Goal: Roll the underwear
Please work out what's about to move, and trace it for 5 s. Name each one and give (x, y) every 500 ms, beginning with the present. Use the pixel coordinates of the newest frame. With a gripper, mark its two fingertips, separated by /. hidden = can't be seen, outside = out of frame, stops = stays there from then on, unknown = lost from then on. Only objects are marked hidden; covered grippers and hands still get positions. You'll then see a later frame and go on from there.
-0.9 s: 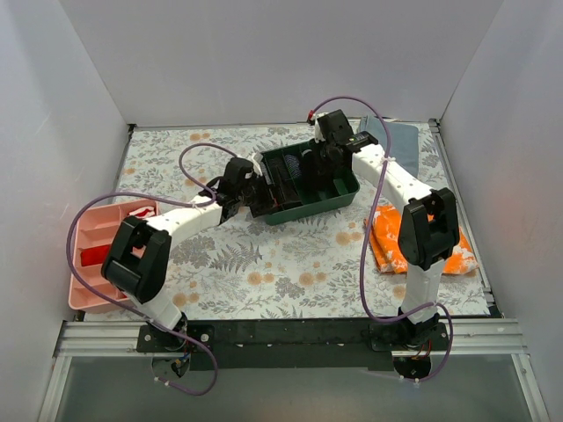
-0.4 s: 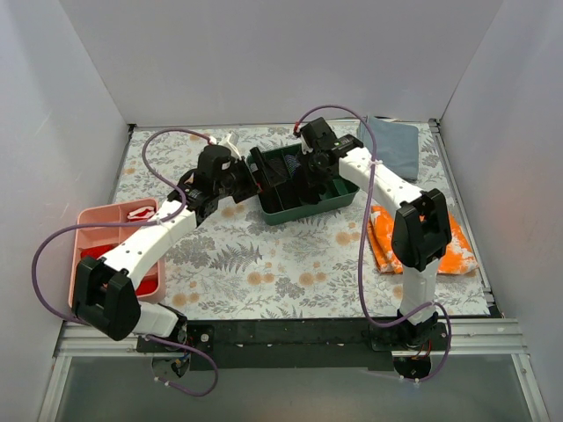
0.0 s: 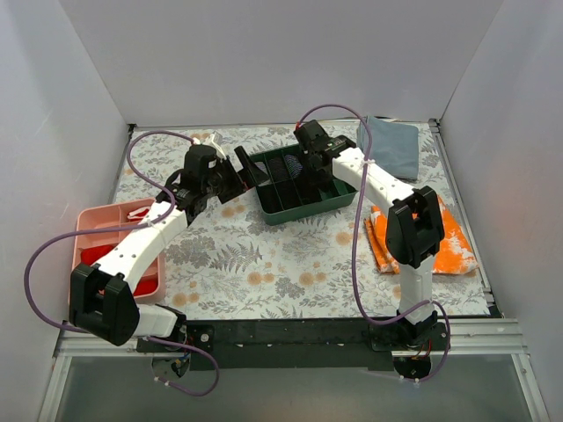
robot's left gripper: (245, 190)/(268, 177) (245, 192)/(268, 179) (243, 196)/(267, 183) (243, 199)/(266, 186) (242, 203)/(265, 189) (242, 203)/(265, 190) (242, 205)/(265, 191) (242, 205)/(265, 192) (242, 211)/(265, 197) stops
robot's right gripper: (317, 181)/(321, 180) (314, 179)/(318, 177) (306, 188)/(309, 187) (307, 197)/(310, 196) (305, 200)/(309, 199) (296, 192)/(317, 187) (309, 187)/(310, 187) (309, 193)/(309, 193) (312, 199)/(312, 199) (308, 185)/(308, 185) (303, 193)/(303, 193)

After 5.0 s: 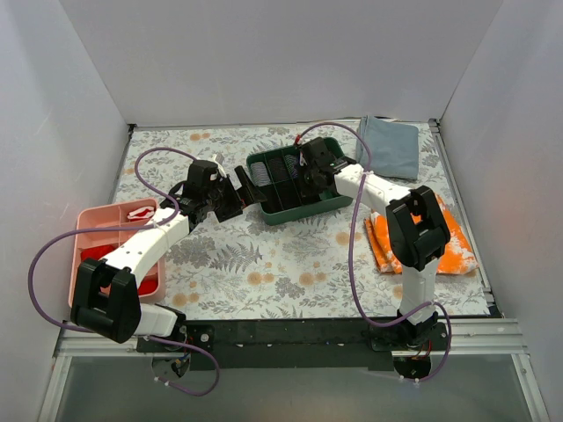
robot's left gripper: (242, 211)/(265, 197) (242, 211)/(265, 197) (242, 211)/(265, 197) (242, 211)/(265, 197) (242, 211)/(265, 197) (242, 211)/(265, 197) (241, 209)/(264, 196) (239, 207)/(262, 195) (233, 208)/(258, 195) (228, 209)/(254, 196) (228, 204)/(254, 192)
robot's right gripper: (303, 193)/(303, 193) (304, 179)/(304, 179) (302, 182)/(302, 182) (303, 181)/(303, 181) (307, 192)/(307, 192) (307, 191)/(308, 190) (304, 188)/(326, 183) (307, 224)/(328, 219) (297, 217)/(317, 212) (297, 217)/(317, 210) (312, 218)/(335, 210)

